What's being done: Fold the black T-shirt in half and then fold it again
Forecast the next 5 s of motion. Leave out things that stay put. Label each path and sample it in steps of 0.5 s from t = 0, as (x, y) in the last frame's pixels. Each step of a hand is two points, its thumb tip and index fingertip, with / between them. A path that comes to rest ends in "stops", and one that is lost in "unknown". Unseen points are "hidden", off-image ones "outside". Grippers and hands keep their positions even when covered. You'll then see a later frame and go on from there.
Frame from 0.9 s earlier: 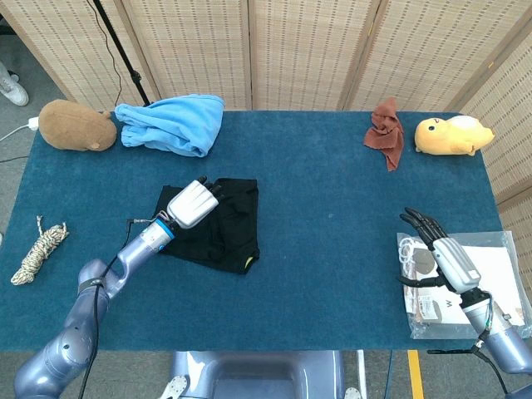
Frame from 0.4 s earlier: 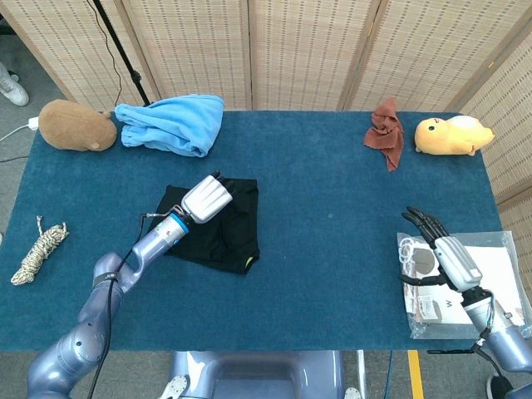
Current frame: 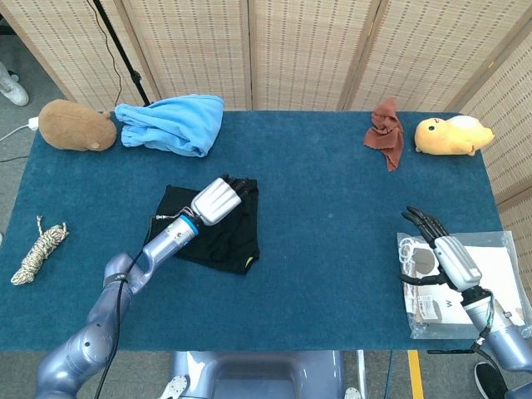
black T-shirt: (212, 225) (212, 225) (212, 225) (212, 225) (212, 225) (212, 225) (212, 225) (212, 225) (209, 226) (184, 232) (148, 244)
left robot hand: (238, 204)/(249, 190) (237, 203)/(258, 174) (181, 228)/(201, 198) (155, 249)/(182, 215) (149, 254)/(177, 220) (153, 250)/(179, 220) (158, 244)/(174, 226) (161, 240)/(170, 229) (155, 240)/(164, 229) (128, 247)/(136, 236) (89, 260)/(97, 249)
right robot hand: (398, 276)/(402, 214) (396, 277)/(401, 214) (391, 282)/(393, 220) (390, 285)/(390, 223) (392, 284)/(393, 221) (392, 284)/(393, 221) (392, 284)/(394, 221) (392, 284)/(394, 221) (391, 284)/(392, 221) (387, 287)/(387, 224) (383, 288)/(380, 227)

